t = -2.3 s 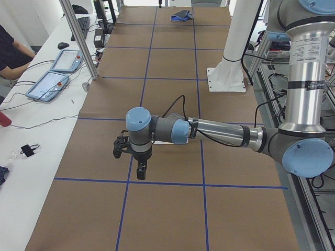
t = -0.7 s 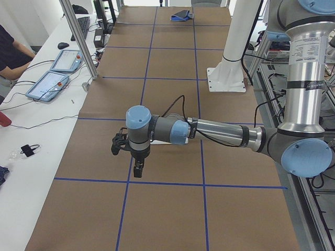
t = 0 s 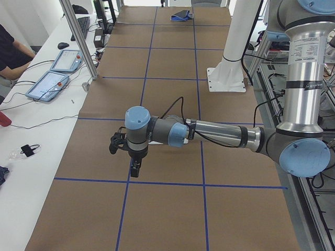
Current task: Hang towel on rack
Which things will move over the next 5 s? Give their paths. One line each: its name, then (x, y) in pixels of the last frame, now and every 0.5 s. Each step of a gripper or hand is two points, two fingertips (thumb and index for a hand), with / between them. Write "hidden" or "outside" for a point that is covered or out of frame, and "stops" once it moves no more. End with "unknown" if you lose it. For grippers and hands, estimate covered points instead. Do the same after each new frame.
grey and blue towel: (182, 16) (182, 16) (182, 16) (182, 16) (182, 16) (180, 15) (178, 15) (165, 11) (149, 9) (143, 14) (153, 27)
robot's left gripper: (136, 175)/(141, 158) (137, 177)/(142, 160) (137, 176)/(142, 158) (136, 175)/(141, 157) (135, 174)/(140, 157) (134, 173)/(139, 156) (132, 171)/(138, 154) (121, 158)/(127, 142) (117, 118)/(120, 105) (124, 91)/(123, 79) (131, 71)/(127, 60)
robot's right gripper: (163, 9)/(164, 4) (168, 10)/(168, 5) (178, 12)/(177, 7) (182, 15)/(181, 11) (183, 17)/(182, 12) (183, 17)/(183, 15) (177, 14)/(177, 14) (163, 5)/(163, 5) (147, 1)/(147, 1) (144, 8)/(144, 8) (154, 21)/(153, 21)

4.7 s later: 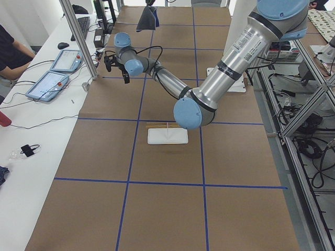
grey and blue towel: (148, 19) (156, 34) (160, 37) (162, 39) (163, 40) (163, 40) (163, 40) (163, 40) (162, 40) (155, 50) (145, 63)
robot's left gripper: (126, 83)/(124, 71) (136, 62)/(130, 51) (143, 52)/(138, 40) (146, 53)/(142, 41) (147, 54)/(143, 42) (149, 53)/(145, 42) (149, 51)/(147, 45) (149, 50)/(148, 47) (147, 48)/(147, 48) (141, 47)/(141, 47) (135, 54)/(134, 54)
robot's right gripper: (148, 13)/(148, 13) (156, 26)/(156, 26) (160, 31)/(160, 31) (162, 33)/(162, 33) (162, 33)/(162, 33) (161, 33)/(161, 33) (161, 33)/(161, 33) (161, 33)/(161, 33) (162, 33)/(161, 33) (165, 32)/(162, 29) (162, 26)/(160, 20)

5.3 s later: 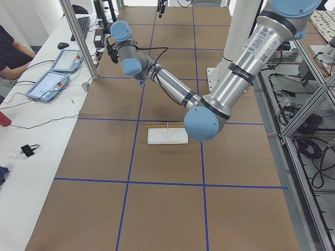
grey and blue towel: (139, 71) (146, 88) (152, 106) (159, 119) (162, 127) (164, 129) (165, 130) stops
human hand, with wristwatch on the right: outside (16, 61)/(23, 66) (10, 70)/(15, 75) (5, 70)/(8, 76) (3, 72)/(6, 77) (5, 73)/(9, 78) (7, 72)/(11, 76) (9, 70)/(13, 73) outside outside outside
robot's left gripper: (136, 60)/(136, 59) (143, 73)/(142, 73) (149, 97)/(149, 97) (157, 114)/(157, 114) (165, 123)/(165, 123) (167, 125)/(167, 125) (165, 133)/(164, 124) (163, 143)/(163, 127) (153, 163)/(155, 146) (133, 170)/(139, 153) (131, 176)/(138, 158)
robot's right gripper: (160, 18)/(158, 12) (159, 13)/(158, 8) (163, 12)/(162, 7) (164, 12)/(163, 8) (164, 12)/(164, 7) (164, 12)/(164, 7) (163, 11)/(163, 7) (164, 11)/(163, 7) (164, 11)/(163, 6) (164, 9)/(163, 4) (165, 7)/(166, 2)

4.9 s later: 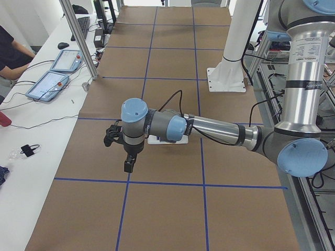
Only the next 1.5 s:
robot's left gripper: (131, 173)/(137, 156) (132, 179)/(138, 161) stops

